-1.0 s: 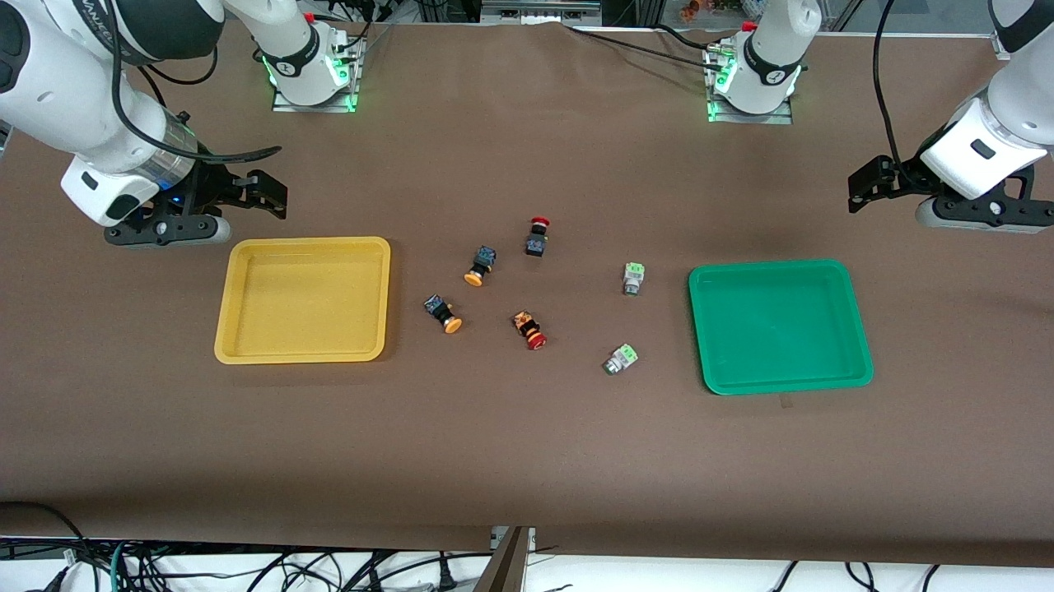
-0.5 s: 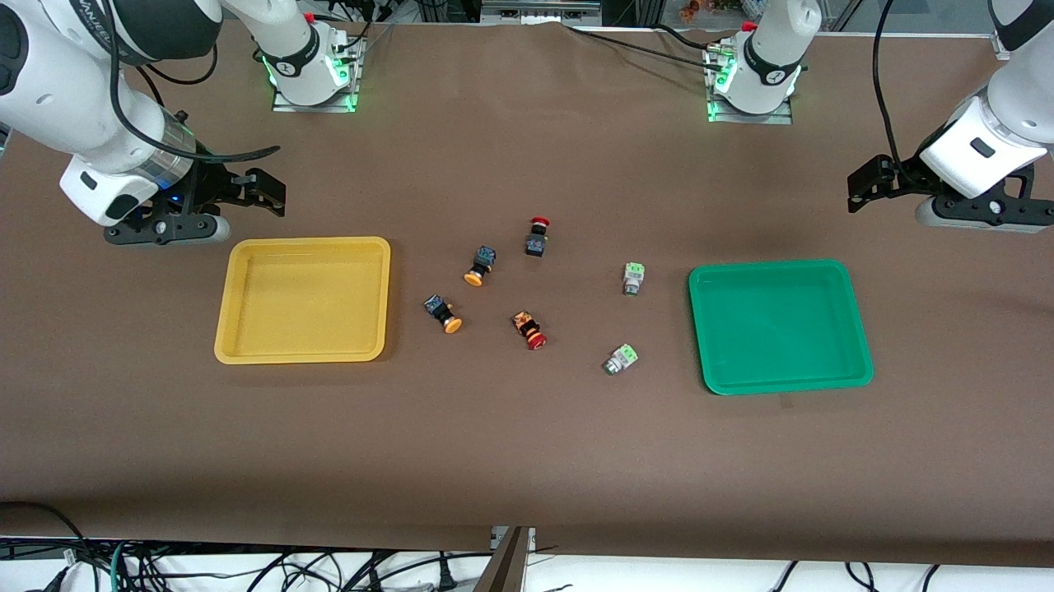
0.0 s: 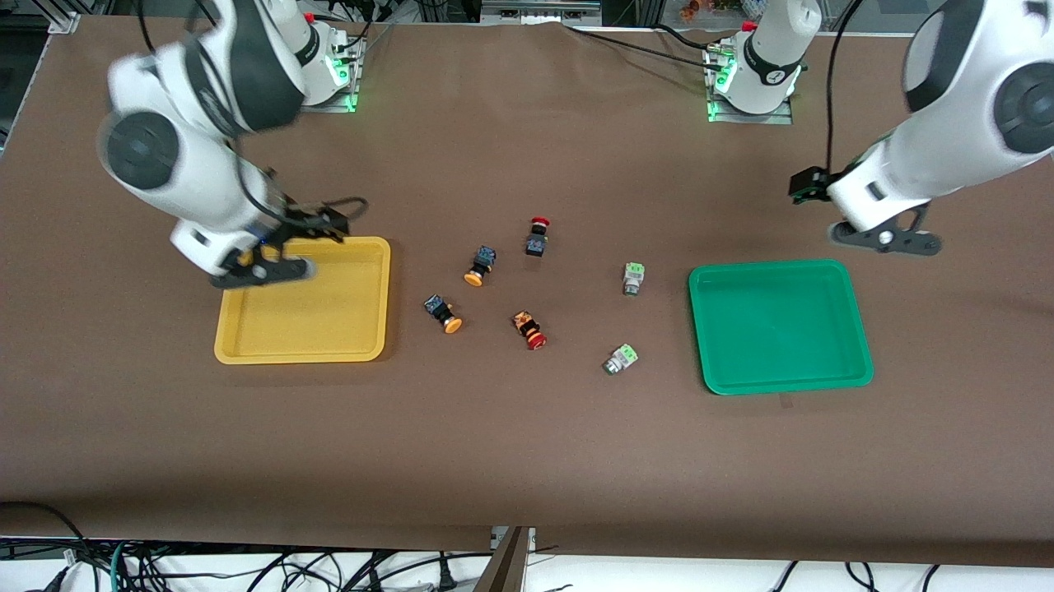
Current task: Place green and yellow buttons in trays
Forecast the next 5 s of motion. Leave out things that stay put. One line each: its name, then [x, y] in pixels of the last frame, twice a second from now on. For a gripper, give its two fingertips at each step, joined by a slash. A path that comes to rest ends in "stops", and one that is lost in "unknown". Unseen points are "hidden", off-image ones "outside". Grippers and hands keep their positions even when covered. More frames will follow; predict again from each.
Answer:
yellow button with black body: [443, 314] [443, 314] hidden hidden hidden hidden hidden hidden hidden [310, 303] [310, 303]
green button with grey body: [621, 359] [621, 359] hidden hidden hidden hidden hidden hidden hidden [751, 327] [751, 327]
robot's left gripper: [798, 199]/[856, 207] [687, 289]/[735, 306] [589, 338]/[629, 362] [598, 338]/[632, 366] [614, 351]/[629, 363] [701, 331]/[719, 342] [743, 319]/[760, 331] [708, 292]/[747, 318] [631, 271]/[671, 289] [607, 264]/[645, 275] [627, 273]/[645, 278]
robot's right gripper: [283, 244]/[337, 237] [397, 299]/[441, 286] [415, 317]/[456, 304] [424, 315]/[448, 307] [373, 304]/[397, 297] [301, 304]/[325, 298] [286, 303]/[309, 296] [278, 298]/[320, 287] [354, 266]/[398, 268] [435, 245]/[472, 261] [467, 247]/[498, 261]

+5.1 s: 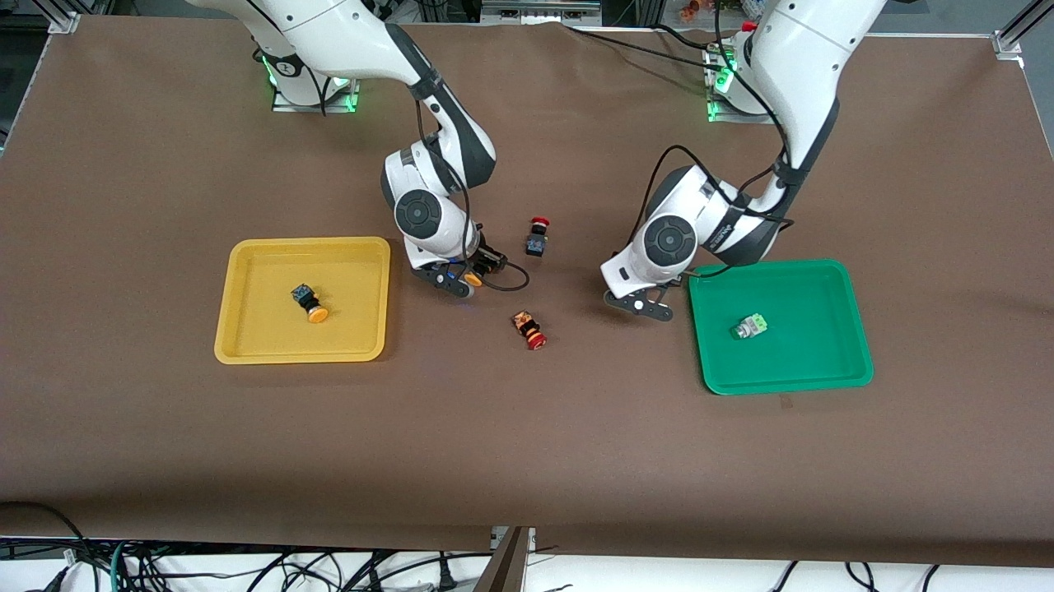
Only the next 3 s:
yellow button with black body: [479, 266] [444, 276] [343, 298] [346, 303] stops
robot's left gripper: [632, 272]/[649, 278] [741, 296]/[761, 303] [785, 318]/[804, 328] [789, 314]/[837, 339] [832, 248]/[901, 258] [837, 229]/[903, 232] [836, 227]/[902, 230]
robot's right gripper: [470, 249]/[497, 261] [439, 257]/[456, 263] [335, 280]/[355, 280] [322, 290]/[365, 289] [316, 272]/[365, 270] [242, 214]/[299, 208] [211, 210]/[269, 204]

